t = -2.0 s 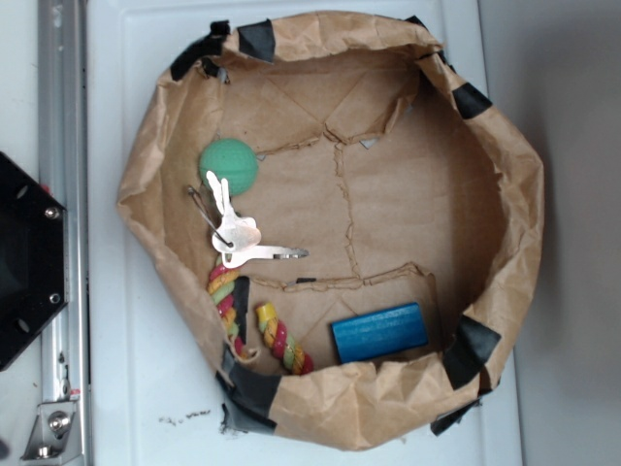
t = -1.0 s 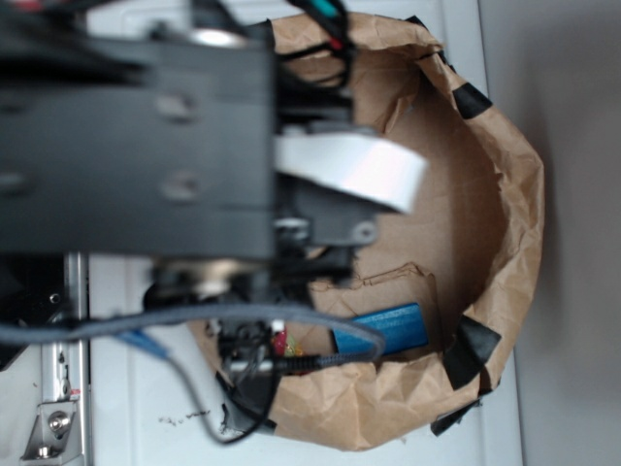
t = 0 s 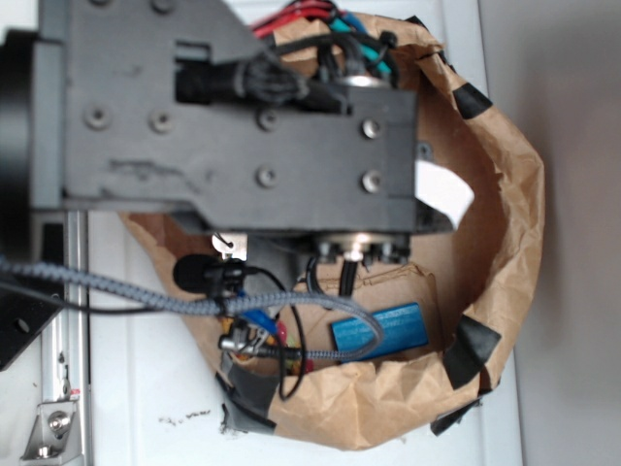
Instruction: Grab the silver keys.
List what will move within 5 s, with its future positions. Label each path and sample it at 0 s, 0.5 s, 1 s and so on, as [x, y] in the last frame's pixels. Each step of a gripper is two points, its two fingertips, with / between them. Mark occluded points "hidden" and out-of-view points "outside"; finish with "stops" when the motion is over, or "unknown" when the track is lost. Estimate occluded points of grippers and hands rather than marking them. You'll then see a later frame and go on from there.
silver keys on ring: [237, 228] [237, 228] [237, 228] [237, 228] [237, 228] [237, 228] [235, 227] [234, 226] hidden hidden [226, 216]
robot's right gripper: [271, 175]/[249, 280] [269, 176]/[248, 281] [323, 153]/[296, 247] [263, 149]/[214, 228] [263, 150]/[216, 225] [277, 162]/[232, 236] [252, 165]/[198, 232] [253, 163]/[200, 230] [259, 171]/[199, 232] [265, 196]/[198, 248] [289, 207]/[239, 258]

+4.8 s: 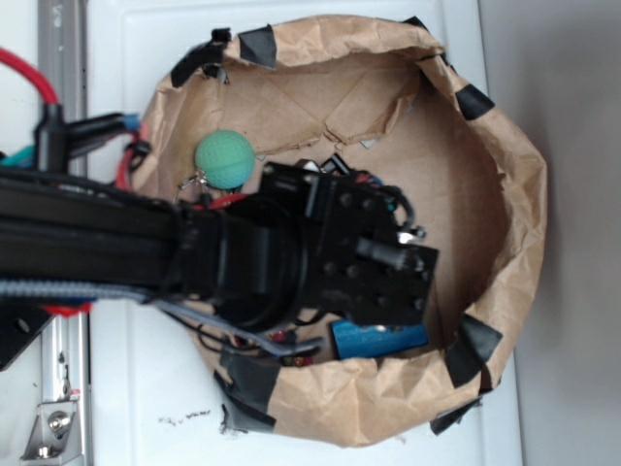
robot's right gripper: [286, 202]/[227, 258] [277, 218]/[248, 250] [270, 226]/[256, 243] [265, 228]/[250, 245] [249, 231]/[234, 248] [264, 228]/[243, 257] [298, 211]/[253, 277] [313, 208]/[273, 282] [313, 188]/[281, 266] [313, 171]/[288, 255] [312, 171]/[288, 255]

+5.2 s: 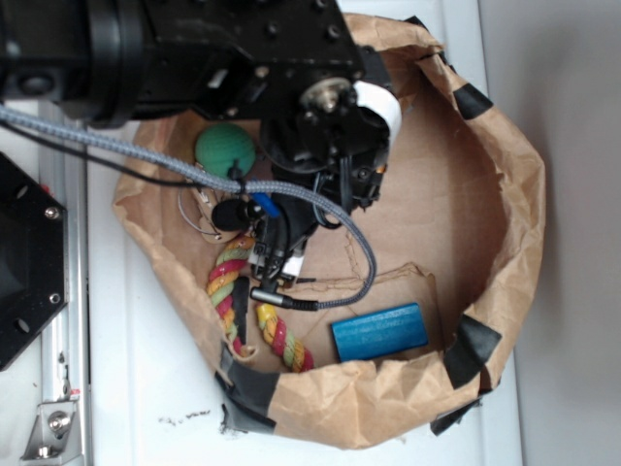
silver keys on ring: [225, 215] [225, 215] [225, 215] [225, 215] [225, 215] [225, 215] [224, 214] [223, 214] [223, 216] [226, 208] [229, 200]
green rubber ball: [225, 151] [225, 151] [224, 151] [224, 151] [224, 151] [224, 153] [224, 154] hidden hidden [237, 147] [285, 104]
robot's right gripper: [313, 172]/[288, 255] [307, 176]/[279, 256] [308, 176]/[281, 253] [304, 178]/[278, 253] [297, 181]/[271, 256] [289, 199]/[262, 273] [297, 199]/[273, 274] [301, 199]/[278, 274] [299, 212]/[279, 278] [301, 231]/[291, 264] [302, 237]/[296, 259]

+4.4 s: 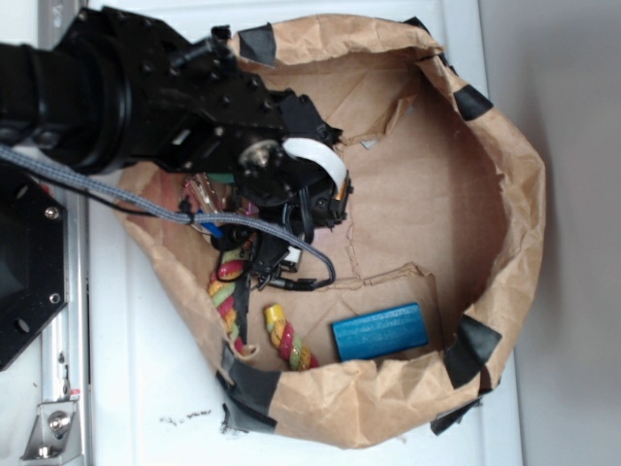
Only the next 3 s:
silver keys on ring: [225, 210] [229, 202] [231, 197] [262, 211] [288, 217] [275, 198] [303, 249]
green rubber ball: [227, 155] [275, 113] [331, 98] hidden hidden hidden [294, 110]
robot's right gripper: [300, 228]/[288, 266] [302, 237]/[295, 259] [308, 236]/[301, 257] [312, 240]/[307, 262] [360, 239]/[360, 267] [324, 226]/[319, 253] [388, 253]/[385, 281]

